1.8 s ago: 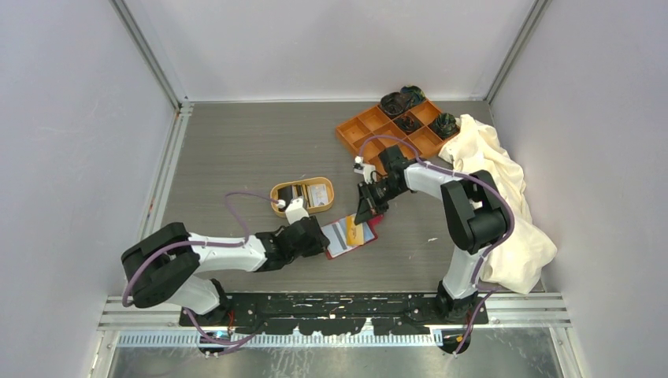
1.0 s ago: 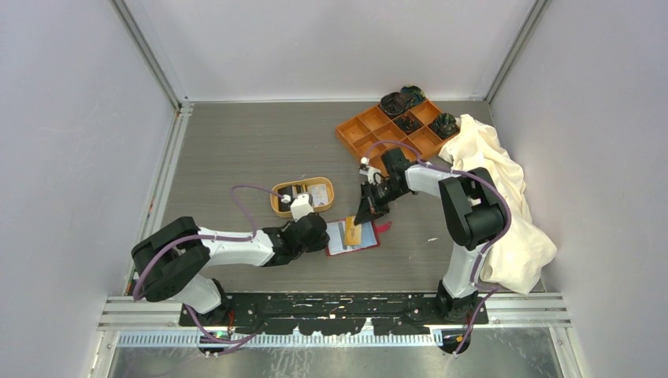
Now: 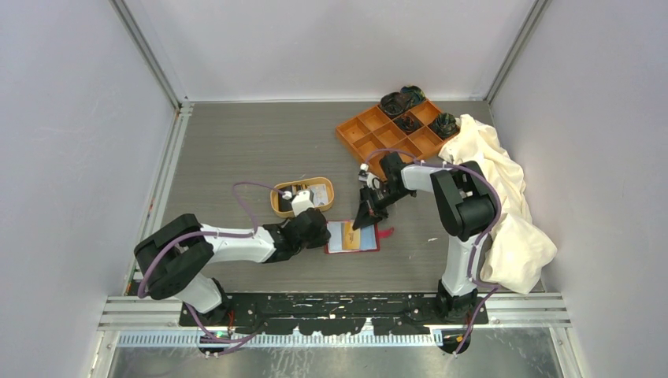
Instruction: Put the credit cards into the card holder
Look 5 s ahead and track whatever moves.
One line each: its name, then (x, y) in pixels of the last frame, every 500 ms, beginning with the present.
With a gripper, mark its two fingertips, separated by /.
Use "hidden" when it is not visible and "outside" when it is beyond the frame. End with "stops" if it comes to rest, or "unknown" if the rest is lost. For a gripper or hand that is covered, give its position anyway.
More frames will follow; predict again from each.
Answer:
robot's left gripper: (324, 235)/(329, 234) (325, 234)/(330, 233) (317, 236)/(327, 235) (327, 237)/(346, 241) (345, 243)/(362, 246) (347, 245)/(366, 253) (346, 245)/(366, 254) (346, 246)/(365, 254) (346, 247)/(365, 258) (353, 240)/(369, 253) (361, 240)/(364, 242)

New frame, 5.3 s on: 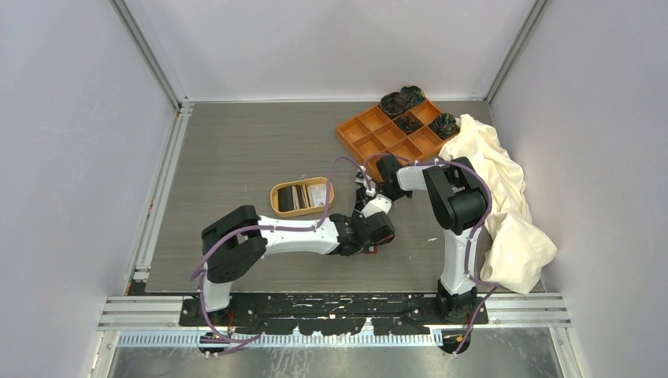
robot's left gripper: (360, 237)/(362, 238) (356, 233)/(360, 235) (349, 232)/(354, 233) (340, 230)/(345, 232) (323, 232)/(334, 235) (309, 240)/(315, 241) (324, 239)/(329, 240) (321, 244)/(326, 244) (301, 217)/(319, 223) (268, 167)/(294, 173) (250, 184)/(276, 192)
robot's right gripper: (349, 229)/(349, 229) (347, 228)/(349, 229) (345, 226)/(350, 229) (346, 223)/(353, 225) (353, 219)/(354, 219) (351, 230)/(352, 230) (347, 229)/(347, 229) (346, 227)/(346, 227) (342, 193)/(357, 172) (311, 183)/(322, 177) (301, 192)/(311, 191)

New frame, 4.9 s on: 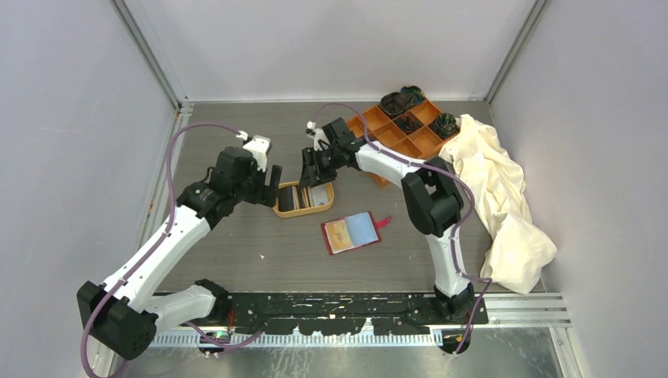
robot's right gripper: (300, 188)/(310, 186) (301, 198)/(311, 196) (295, 198)/(304, 198) (290, 195)/(298, 197) (290, 197)/(298, 199) (292, 193)/(299, 196) (298, 192)/(302, 194) (305, 192)/(305, 192) (312, 187)/(313, 187) (316, 183)/(316, 183) (316, 181)/(317, 181)

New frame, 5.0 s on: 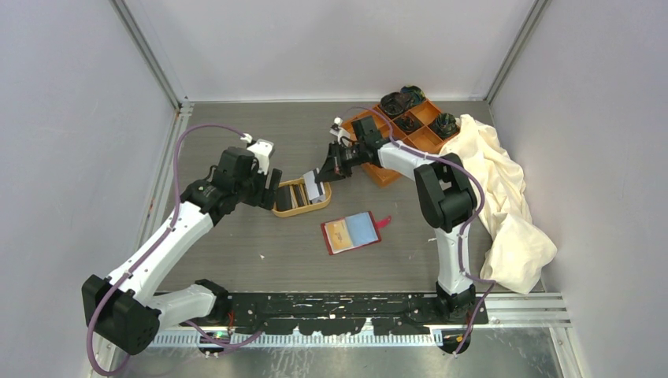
white card with black stripe: (313, 185) (311, 179) (325, 172) hidden hidden (343, 190) (344, 195) (344, 198) (343, 199) (341, 204) (339, 214)
robot's left gripper: (252, 189)/(276, 197) (258, 190)/(281, 198) (298, 186)/(313, 182) (356, 182)/(385, 180) (362, 180)/(394, 180) (322, 215)/(344, 222) (326, 214)/(335, 211) (332, 207)/(336, 209) (325, 207)/(330, 212) (333, 200)/(336, 202) (335, 202)/(336, 202)
robot's right gripper: (316, 181)/(316, 181) (315, 176)/(315, 176) (330, 170)/(330, 170) (339, 174)/(339, 175) (342, 176)/(342, 176) (346, 186)/(346, 186) (347, 192)/(347, 192) (347, 194)/(348, 194) (346, 195)/(347, 195) (342, 200)/(342, 200) (342, 202)/(344, 201)

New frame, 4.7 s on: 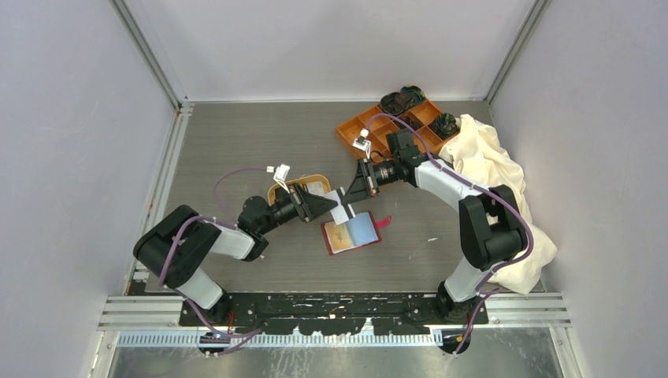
white card with black stripe: (339, 206) (338, 221) (337, 230) (338, 229) (341, 228) (343, 230) (345, 232) stops
robot's left gripper: (335, 201)/(336, 201) (328, 216)/(328, 216) (332, 225)/(332, 225) (332, 224)/(333, 224) (337, 225)/(337, 224) (339, 227)/(340, 226) (340, 228)/(340, 228) (339, 231)/(339, 231) (343, 230)/(343, 230) stops
robot's right gripper: (342, 202)/(342, 202) (352, 204)/(356, 197) (383, 251)/(375, 229) (379, 247)/(371, 227) stops

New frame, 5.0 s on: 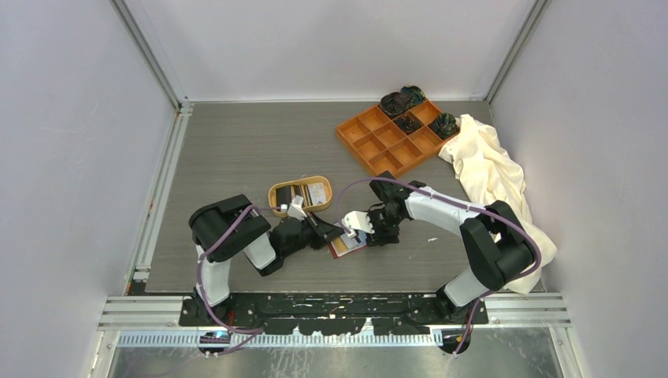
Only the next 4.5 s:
robot's right gripper: (380, 244)/(374, 229) (380, 244)/(374, 229) (379, 245)/(374, 230) (378, 246)/(373, 230) (378, 246)/(373, 230) (371, 244)/(367, 226) (348, 248)/(348, 247) (349, 244)/(349, 243) (362, 238)/(362, 238) (365, 226)/(365, 221)

